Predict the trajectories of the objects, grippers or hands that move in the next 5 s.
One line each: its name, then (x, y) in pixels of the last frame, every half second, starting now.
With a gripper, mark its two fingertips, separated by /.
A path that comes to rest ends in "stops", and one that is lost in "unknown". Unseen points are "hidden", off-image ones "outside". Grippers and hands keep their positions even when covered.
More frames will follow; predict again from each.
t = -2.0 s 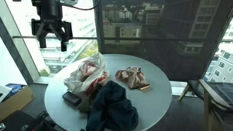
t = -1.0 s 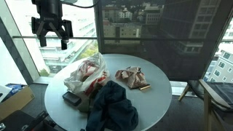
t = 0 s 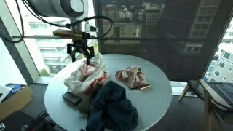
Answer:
gripper: (88, 65)/(75, 62) (91, 67)/(79, 65) (98, 71)/(86, 71) (92, 75)/(80, 76) (93, 73)/(82, 75) (96, 74)/(85, 76) (92, 77)/(81, 79) (91, 76)/(80, 79) (90, 77)/(79, 79) (91, 80)/(79, 82) (90, 82)/(81, 83)

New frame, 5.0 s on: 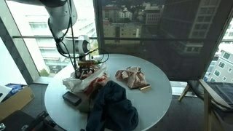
green pear: (86, 79) (86, 74) (82, 66) (96, 67) (107, 75) (110, 78) (113, 78) (115, 77) stops
gripper: (90, 82)/(81, 83) (91, 77)/(83, 78) (88, 68)/(79, 68) (99, 71)/(90, 69) (112, 80)/(103, 77) (112, 78)/(101, 74) (98, 70)/(87, 67) (89, 74)/(78, 71) (93, 78)/(82, 76) (93, 84)/(82, 81) (92, 86)/(83, 85)

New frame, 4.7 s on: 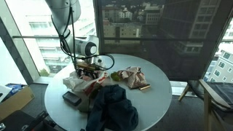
small red fruit: hidden hidden (88, 77) (87, 71) (91, 69) (110, 73) (119, 77) (126, 80) (127, 83) (127, 86) (127, 88)
gripper: (93, 85)/(82, 83) (90, 87)/(84, 85) (90, 82)/(85, 81) (90, 73)/(85, 72) (92, 70)/(87, 69) (111, 75)/(107, 74) (121, 79)/(117, 77) (128, 83)/(124, 81) (126, 84)/(120, 82) (125, 80)/(115, 75) (124, 75)/(114, 70)

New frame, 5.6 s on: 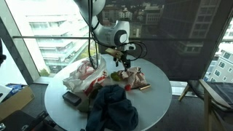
green pear: (116, 76) (116, 76) (116, 76) (115, 77) (114, 78) (113, 79) (113, 81) stops
beige plastic bag: (133, 77) (133, 77) (133, 77) (131, 76) (129, 75) (127, 73) (122, 66) (116, 58) (98, 53) (87, 54) (89, 63)
gripper: (126, 72)/(118, 67) (138, 72)/(130, 68) (141, 74)/(134, 69) (135, 80)/(129, 74) (132, 76)/(129, 73) (129, 68)/(128, 67) (123, 57)/(122, 56) (115, 47)/(114, 47) (95, 40)/(94, 41) (82, 38)/(80, 39) (91, 53)/(90, 53)

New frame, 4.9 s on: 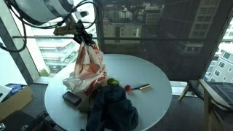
beige plastic bag: (89, 61) (90, 67) (90, 72) (90, 75) (89, 74) stops
gripper: (90, 49)/(88, 49) (88, 59)/(87, 59) (93, 65)/(91, 65) (90, 75)/(88, 75) (92, 73)/(89, 73) (97, 69)/(88, 68) (103, 63)/(92, 62) (118, 77)/(107, 73) (122, 93)/(112, 87) (119, 96)/(108, 91) (115, 95)/(109, 92)

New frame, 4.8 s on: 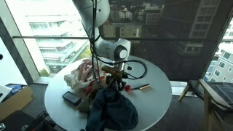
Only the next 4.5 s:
green pear: (113, 83) (113, 82) (114, 80) (119, 77) (124, 75) (130, 77) (133, 81) (133, 85) (133, 83) (133, 82)
dark blue cloth: (112, 110) (110, 108) (107, 100) (102, 82) (95, 65) (86, 50) (78, 44) (87, 53) (90, 65) (93, 72)
gripper: (117, 96)/(110, 92) (114, 92)/(107, 88) (111, 76)/(104, 73) (105, 56)/(98, 54) (97, 36)/(89, 36) (83, 16)/(76, 19) (73, 9)/(66, 13) (96, 23)/(89, 26) (93, 47)/(86, 49) (94, 56)/(87, 57)

